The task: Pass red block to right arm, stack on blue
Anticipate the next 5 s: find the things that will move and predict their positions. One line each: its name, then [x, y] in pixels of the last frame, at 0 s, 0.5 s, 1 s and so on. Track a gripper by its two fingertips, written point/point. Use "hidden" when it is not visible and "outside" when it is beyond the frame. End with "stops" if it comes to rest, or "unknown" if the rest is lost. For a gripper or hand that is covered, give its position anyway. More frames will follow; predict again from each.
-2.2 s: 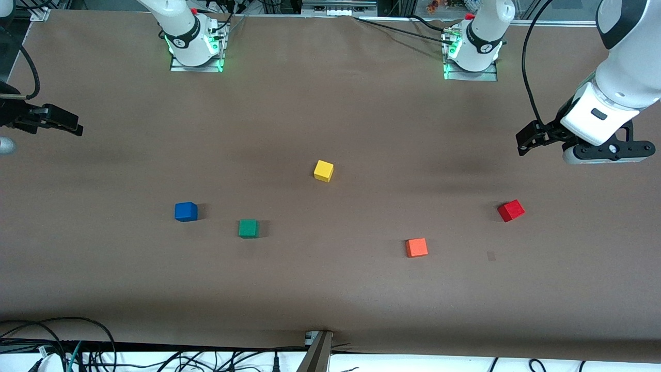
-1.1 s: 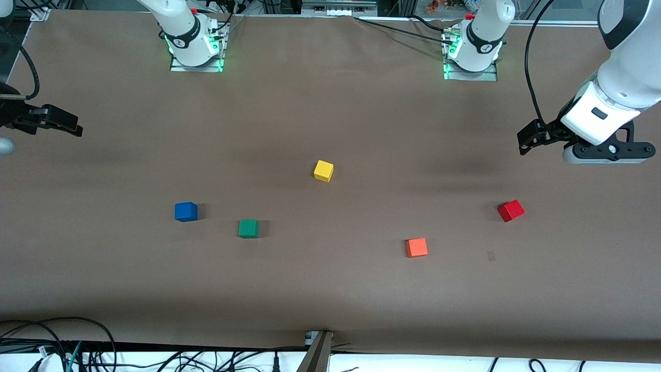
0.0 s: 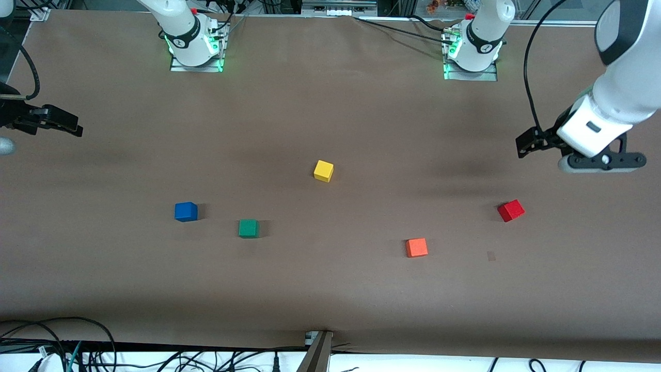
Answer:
red block: [510, 211] [510, 211] [510, 211] [510, 211] [510, 211] [513, 213] [502, 206] [474, 202] [434, 198] [390, 193] [348, 183]
robot's left gripper: [520, 153]/[560, 153] [532, 182]/[567, 177] [524, 211]/[552, 203] [502, 217]/[527, 211] [500, 212]/[520, 206] [503, 213]/[518, 210] [493, 205]/[509, 208] [467, 194]/[478, 205] [430, 191]/[436, 206] [383, 180]/[385, 199] [338, 176]/[339, 196]
robot's right gripper: [38, 131]/[79, 133] [38, 131]/[79, 133] [38, 131]/[80, 133] [54, 141]/[94, 142] [64, 144]/[101, 145] [84, 147]/[118, 146] [130, 152]/[156, 148] [185, 154]/[200, 150] [231, 163]/[238, 159] [279, 175]/[285, 174] [294, 174]/[296, 174]

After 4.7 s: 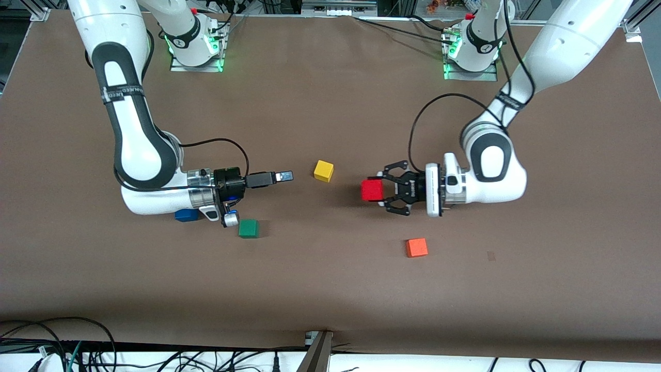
red block: [372, 190] [334, 180] [319, 176] [314, 178] [311, 177] [310, 177] [303, 180] [273, 190] [229, 202] [192, 211] [176, 211]
robot's left gripper: [367, 180]/[369, 199] [328, 173]/[330, 192] [311, 167]/[312, 186] [309, 170]/[310, 190] [304, 168]/[306, 188] [305, 169]/[306, 189] [316, 169]/[319, 204] [331, 175]/[333, 210] [365, 177]/[364, 212] [399, 173]/[396, 206] [444, 161]/[441, 192]
robot's right gripper: [288, 176]/[292, 175] [300, 173]/[303, 173] [301, 174]/[304, 171] [307, 174]/[311, 171] [313, 174]/[316, 171] [314, 174]/[317, 172] [311, 178]/[314, 176] [277, 188]/[283, 184] [224, 201]/[236, 195] [183, 211]/[199, 206] [162, 210]/[180, 208]

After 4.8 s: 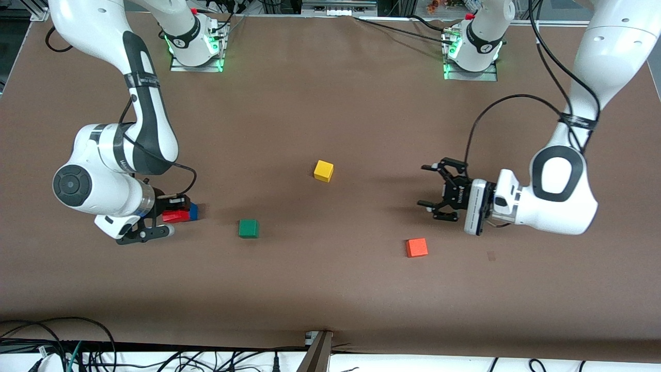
robot's left gripper: [422, 168]/[418, 200] [472, 145]/[478, 176] [503, 133]/[533, 151] [519, 134]/[556, 146] [535, 144]/[575, 146] stops
robot's right gripper: [168, 211]/[186, 208] [162, 210]/[179, 208] [166, 207]/[183, 206] [171, 207]/[188, 206] [172, 206]/[189, 205] [172, 206]/[189, 205] [170, 206]/[188, 205] [162, 206]/[190, 205] [157, 213]/[186, 211] [135, 209]/[167, 207] [109, 192]/[143, 191]

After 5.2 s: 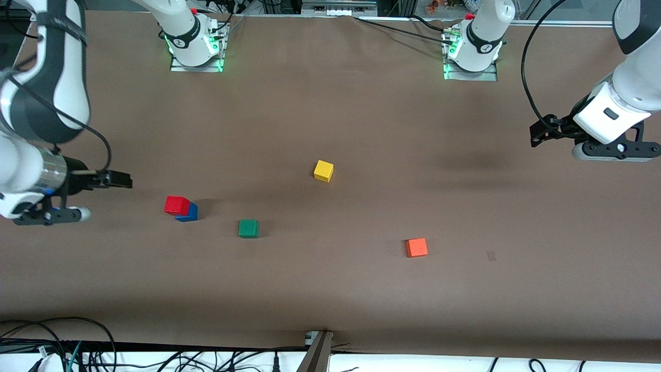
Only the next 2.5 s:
robot's right gripper: [93, 185]/[128, 183] [62, 151]/[102, 149] [35, 124]/[80, 122] [30, 104]/[75, 103] [39, 107]/[83, 106] [40, 108]/[84, 107]

